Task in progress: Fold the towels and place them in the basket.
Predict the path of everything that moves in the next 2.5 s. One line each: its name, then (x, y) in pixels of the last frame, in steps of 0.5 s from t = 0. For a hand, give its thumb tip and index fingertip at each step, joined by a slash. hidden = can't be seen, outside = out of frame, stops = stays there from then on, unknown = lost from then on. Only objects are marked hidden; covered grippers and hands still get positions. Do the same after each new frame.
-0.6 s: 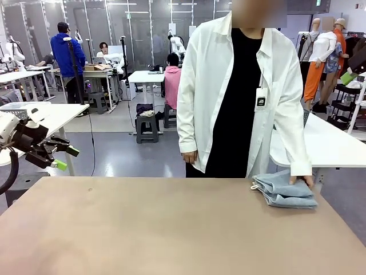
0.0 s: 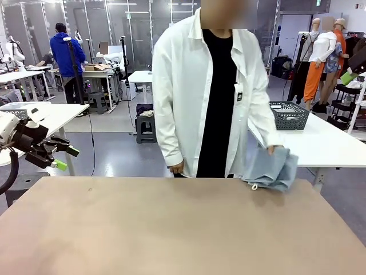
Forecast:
folded light blue towel: (271, 168) (252, 135) (275, 98) (290, 104) (287, 114) (287, 114)
hand on the left: (182, 170)/(180, 174) (190, 179)/(186, 182) (225, 166)/(220, 169) (240, 156)/(236, 160) (248, 155)/(243, 159) (250, 158)/(245, 161)
hand on the right: (270, 154)/(280, 153) (253, 127)/(260, 124) (273, 90)/(278, 90) (286, 99)/(291, 100) (281, 104)/(282, 106) (270, 97)/(266, 101)

